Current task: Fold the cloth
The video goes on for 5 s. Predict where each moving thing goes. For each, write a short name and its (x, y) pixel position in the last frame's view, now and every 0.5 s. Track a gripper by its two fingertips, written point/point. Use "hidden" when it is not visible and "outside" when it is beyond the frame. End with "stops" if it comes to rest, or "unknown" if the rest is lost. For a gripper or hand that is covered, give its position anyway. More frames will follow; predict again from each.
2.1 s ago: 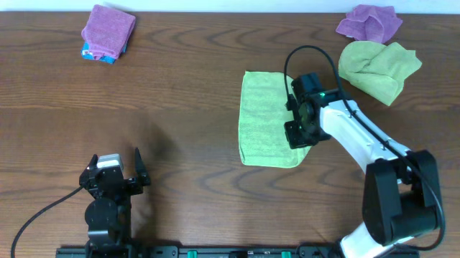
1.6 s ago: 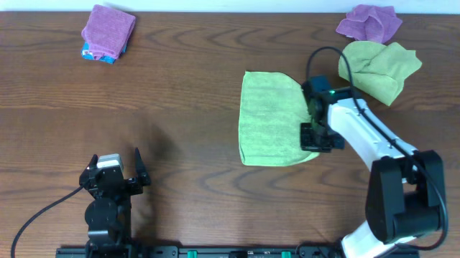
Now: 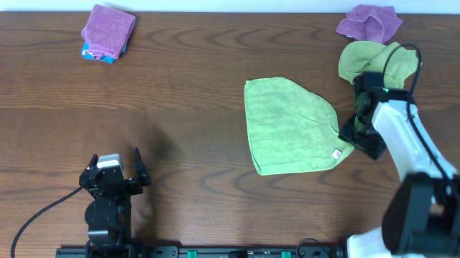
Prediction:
robot's left gripper: (102, 155)/(139, 151) (102, 155)/(139, 151) (123, 151)/(159, 154) (140, 143)/(172, 155) (187, 113)/(215, 129) (241, 70)/(264, 89) (252, 72)/(270, 91) (255, 81)/(261, 86) (259, 75)/(259, 75) (262, 82)/(263, 82) (257, 85)/(257, 85)
robot's right gripper: (351, 141)/(370, 153) (336, 105)/(364, 114) (323, 114)/(362, 120) (321, 117)/(360, 121) (321, 118)/(359, 122) (322, 119)/(358, 122) (324, 133)/(360, 136) (323, 132)/(358, 136) (322, 128)/(356, 132) (321, 127)/(354, 130) (318, 126)/(351, 130)

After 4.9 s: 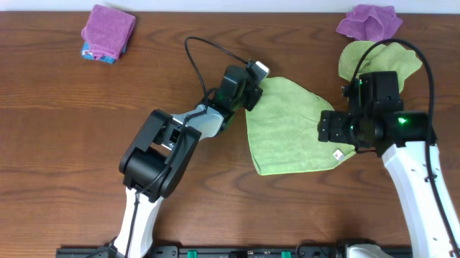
green cloth with white tag: (291, 129) (291, 129) (277, 120) (271, 123) (264, 125) (260, 128) (259, 131) (260, 134) stops
robot's left gripper: (258, 83)/(258, 83) (255, 89)/(255, 89) (232, 90)/(232, 90) (216, 102)/(217, 102) (215, 116)/(215, 116) (215, 126)/(216, 126) (211, 139)/(211, 139) (210, 151)/(211, 151) (215, 148)/(216, 148) (233, 109)/(234, 109) (254, 103)/(254, 104)
robot's right gripper: (318, 126)/(352, 130) (318, 125)/(352, 129) (319, 124)/(351, 128) (319, 127)/(331, 129) (314, 120)/(314, 120) (309, 116)/(309, 116) (310, 103)/(310, 103) (315, 95)/(315, 95) (318, 83)/(318, 83) (302, 102)/(302, 102) (318, 130)/(318, 130)

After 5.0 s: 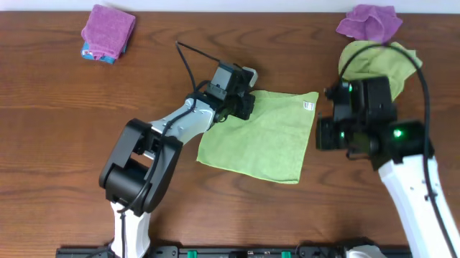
green cloth with white tag: (261, 136) (261, 136) (261, 136) (261, 136) (261, 136) (261, 136) (260, 135) (259, 134) (254, 132) (250, 131) (250, 131)
robot's left gripper: (254, 103)/(254, 104) (256, 102)/(256, 102) (254, 96)/(254, 96) (256, 98)/(256, 99) (255, 105)/(255, 105) (257, 103)/(257, 103) (257, 104)/(257, 104) (257, 96)/(258, 96) (248, 84)/(248, 85) (250, 65)/(251, 66) (243, 81)/(244, 81)
robot's right gripper: (318, 130)/(318, 130) (295, 157)/(295, 157) (284, 169)/(284, 169) (283, 171)/(283, 171) (283, 171)/(283, 171) (283, 172)/(283, 172) (283, 173)/(283, 173) (279, 178)/(279, 178) stops

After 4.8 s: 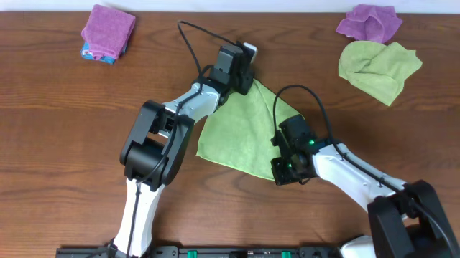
green cloth with white tag: (250, 131) (250, 131) (250, 131) (250, 131) (253, 133) (258, 136) stops
robot's left gripper: (247, 74)/(248, 74) (234, 82)/(234, 82) (233, 119)/(233, 119) (232, 137)/(233, 137) (234, 148)/(235, 148) (237, 160)/(238, 160) (237, 160)/(238, 160) (227, 127)/(227, 128) (211, 102)/(213, 103) (226, 108)/(227, 108) (228, 107)/(229, 107)
robot's right gripper: (279, 177)/(279, 177) (282, 149)/(290, 148) (286, 132)/(300, 129) (283, 129)/(295, 127) (278, 123)/(290, 120) (275, 103)/(286, 101) (287, 90)/(297, 90) (291, 81)/(306, 81) (296, 94)/(304, 93) (279, 119)/(279, 119) (268, 140)/(268, 140)

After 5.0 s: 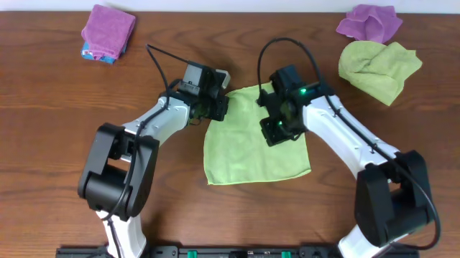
green cloth with white tag: (259, 134) (259, 134) (259, 134) (258, 133) (255, 132) (250, 130) stops
robot's left gripper: (228, 107)/(229, 107) (227, 105)/(227, 105) (225, 105)/(226, 105) (225, 104)/(226, 104) (220, 96)/(220, 96) (213, 80)/(214, 80) (203, 84)/(204, 85) (178, 105)/(179, 105) (201, 161)/(203, 160) (206, 180)/(211, 178) (207, 177)/(214, 173)
robot's right gripper: (268, 140)/(268, 140) (257, 149)/(257, 149) (254, 159)/(254, 159) (256, 166)/(256, 166) (258, 170)/(258, 170) (261, 173)/(261, 173) (264, 160)/(264, 160) (299, 134)/(301, 134) (298, 161)/(310, 165) (306, 163)/(320, 169) (303, 164)/(315, 171)

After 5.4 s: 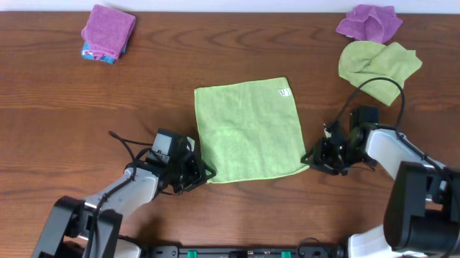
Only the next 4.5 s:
green cloth with white tag: (250, 130) (251, 132) (252, 122) (251, 114) (249, 108) (247, 102) stops
robot's left gripper: (212, 176)/(217, 172) (215, 173)/(215, 172) (221, 143)/(222, 143) (203, 122)/(204, 122) (204, 84)/(205, 84) (206, 94)/(206, 93) (205, 102)/(206, 101) (203, 101)/(203, 101) (191, 92)/(202, 89) (211, 94)/(212, 94)
robot's right gripper: (302, 161)/(310, 165) (304, 167)/(304, 167) (307, 141)/(307, 141) (290, 120)/(290, 120) (289, 84)/(289, 84) (291, 93)/(291, 93) (293, 98)/(293, 98) (293, 98)/(295, 99) (287, 94)/(306, 104) (298, 94)/(307, 98)

